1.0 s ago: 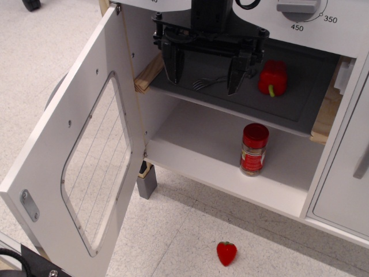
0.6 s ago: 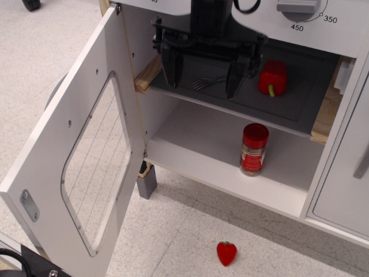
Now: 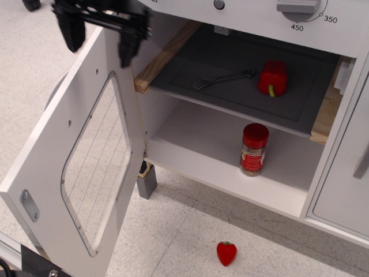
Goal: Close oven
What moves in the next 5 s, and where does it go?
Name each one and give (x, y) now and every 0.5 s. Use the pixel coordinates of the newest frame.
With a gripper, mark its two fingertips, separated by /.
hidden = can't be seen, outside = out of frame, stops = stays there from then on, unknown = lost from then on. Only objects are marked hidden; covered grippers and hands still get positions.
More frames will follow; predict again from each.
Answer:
white oven door with window: (84, 159) (84, 159) (84, 159) (92, 161) (133, 162) (183, 150) (195, 146) (198, 145) (199, 144) (204, 140) (215, 127)
black robot gripper: (74, 51)/(125, 67) (52, 22)/(96, 36) (79, 36)/(120, 48) (84, 53)/(127, 65) (104, 65)/(148, 75) (137, 56)/(183, 62) (138, 83)/(187, 92) (133, 118)/(183, 134) (156, 184)/(201, 205) (189, 177)/(235, 191) (219, 157)/(263, 168)

